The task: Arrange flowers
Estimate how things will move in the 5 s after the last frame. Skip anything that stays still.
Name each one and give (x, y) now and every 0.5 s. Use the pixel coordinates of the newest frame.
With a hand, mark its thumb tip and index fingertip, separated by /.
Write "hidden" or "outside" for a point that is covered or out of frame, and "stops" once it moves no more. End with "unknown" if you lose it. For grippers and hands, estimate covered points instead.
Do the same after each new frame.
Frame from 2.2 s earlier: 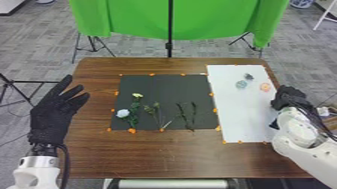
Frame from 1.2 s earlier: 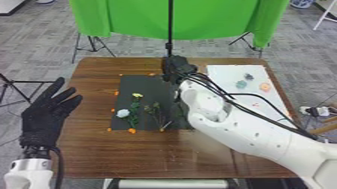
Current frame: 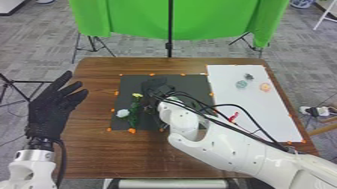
left robot hand: (87, 91)/(81, 83) (87, 94)/(81, 86) (87, 96)/(81, 88) stops
right robot hand: (148, 105)/(144, 101) (181, 96)/(180, 89) (213, 86)/(216, 77) (234, 83)/(237, 74) (238, 88)/(237, 82) (241, 91)/(238, 86) (243, 87)/(242, 81) (243, 90)/(245, 84) (234, 93)/(231, 89) (203, 90)/(200, 86) (176, 104)/(172, 100)

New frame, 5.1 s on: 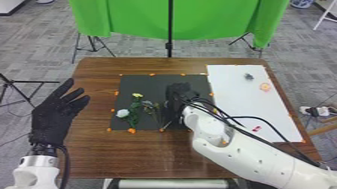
peach pink flower head: (265, 87) (265, 87) (265, 87) (265, 87) hidden hidden (211, 90) (186, 94) (189, 101) stops
right robot hand: (171, 107)/(167, 103) (173, 109)/(168, 102) (194, 82)/(199, 71) (251, 80)/(260, 71) (262, 88)/(265, 82) (254, 93)/(251, 88) (212, 92)/(208, 87) (187, 96)/(183, 91) (189, 103)/(183, 99) (195, 83)/(201, 71) (231, 79)/(235, 70)

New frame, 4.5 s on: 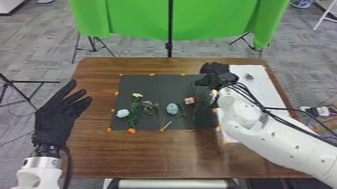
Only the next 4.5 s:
dark blue flower head: (249, 77) hidden hidden hidden hidden hidden hidden hidden hidden (204, 111)
left robot hand: (91, 98)/(85, 91) (94, 98)/(89, 91) (97, 98)/(91, 91) (98, 99)/(92, 91) (97, 100)/(92, 93) (96, 100)/(91, 93) (96, 100)/(91, 93) (98, 102)/(92, 94) (101, 104)/(94, 96) (103, 105)/(96, 98)
right robot hand: (195, 83)/(201, 71) (231, 79)/(235, 70) (246, 81)/(247, 75) (247, 84)/(245, 80) (244, 80)/(240, 76) (224, 85)/(220, 81) (209, 106)/(205, 101) (209, 102)/(206, 96) (213, 92)/(210, 85) (216, 83)/(214, 76)

